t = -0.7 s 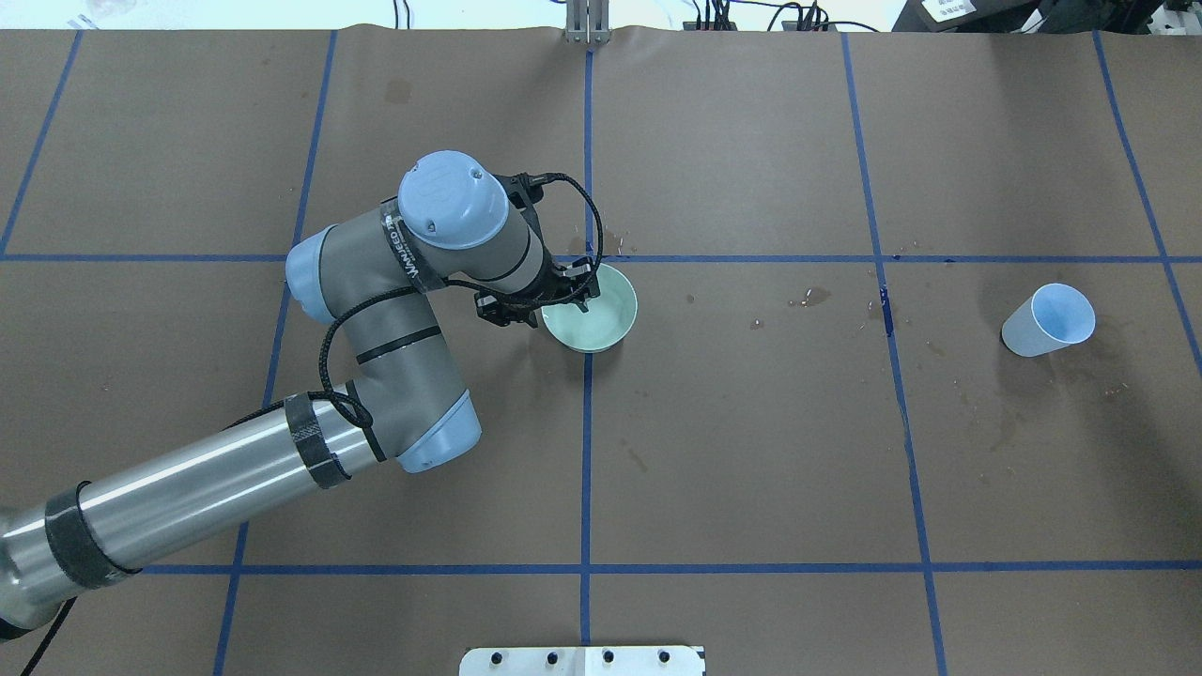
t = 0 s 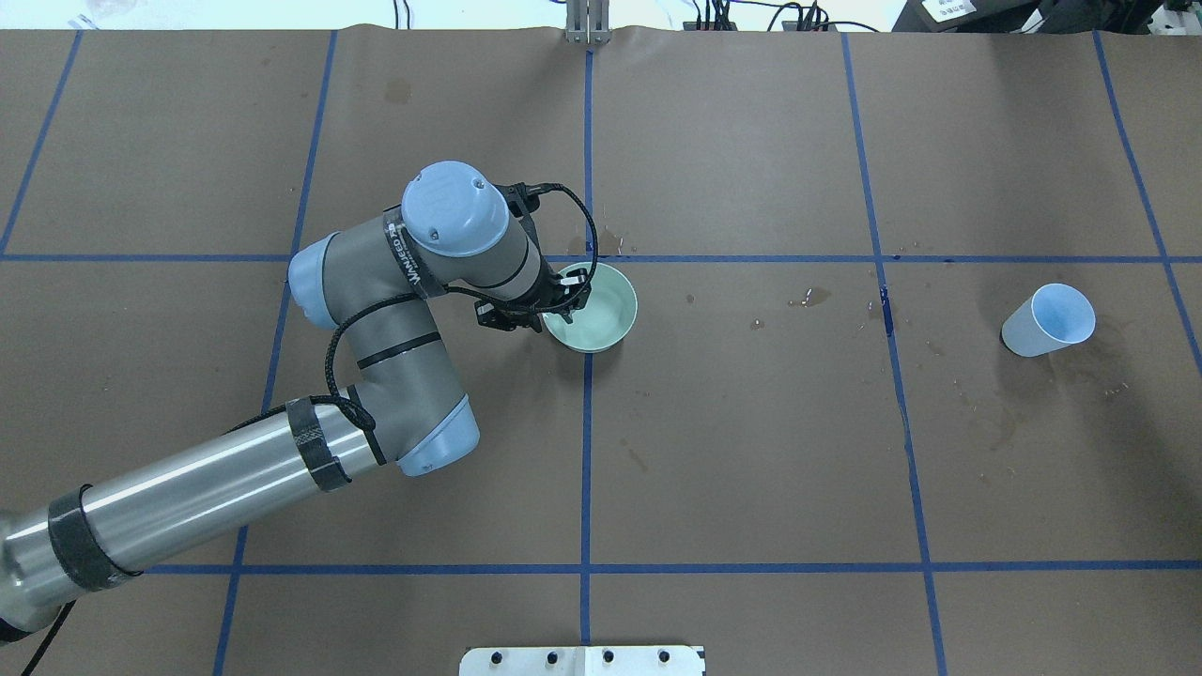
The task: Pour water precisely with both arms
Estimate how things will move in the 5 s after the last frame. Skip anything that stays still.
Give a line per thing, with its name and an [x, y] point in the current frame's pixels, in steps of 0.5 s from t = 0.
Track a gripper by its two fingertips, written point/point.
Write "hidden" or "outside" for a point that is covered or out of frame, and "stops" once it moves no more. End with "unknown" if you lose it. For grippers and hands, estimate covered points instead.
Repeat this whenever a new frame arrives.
pale green bowl: [590, 308] [588, 292] [536, 257] [366, 240] [237, 266] [154, 317] [132, 338] [136, 346] [154, 365] [156, 375] [156, 379]
robot's left gripper: [537, 322]/[565, 314] [551, 315]/[552, 315] [495, 269]/[497, 269] [315, 244]/[317, 244] [188, 264]/[190, 264] [113, 322]/[115, 322] [91, 343]/[92, 343] [94, 356]/[96, 356] [112, 373]/[114, 373] [116, 383]/[118, 383] [115, 387]/[117, 386]

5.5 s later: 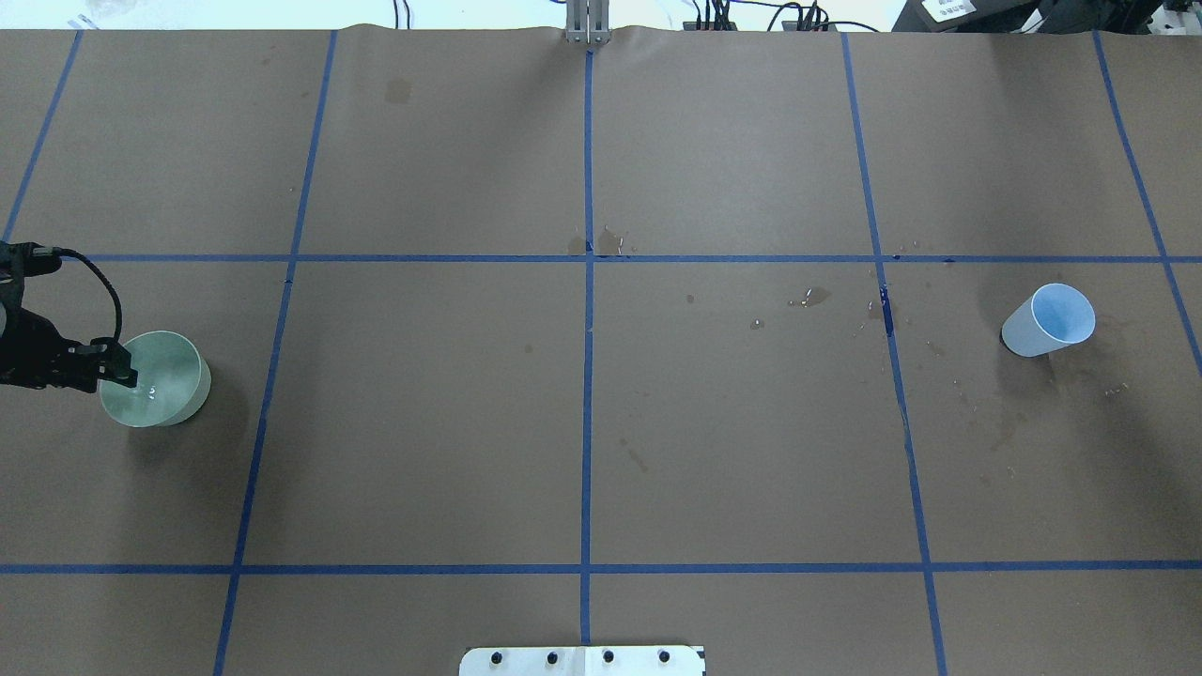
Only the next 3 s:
robot's left gripper: [95, 384]/[129, 379] [69, 368]/[141, 358] outside/[38, 270] outside outside outside outside

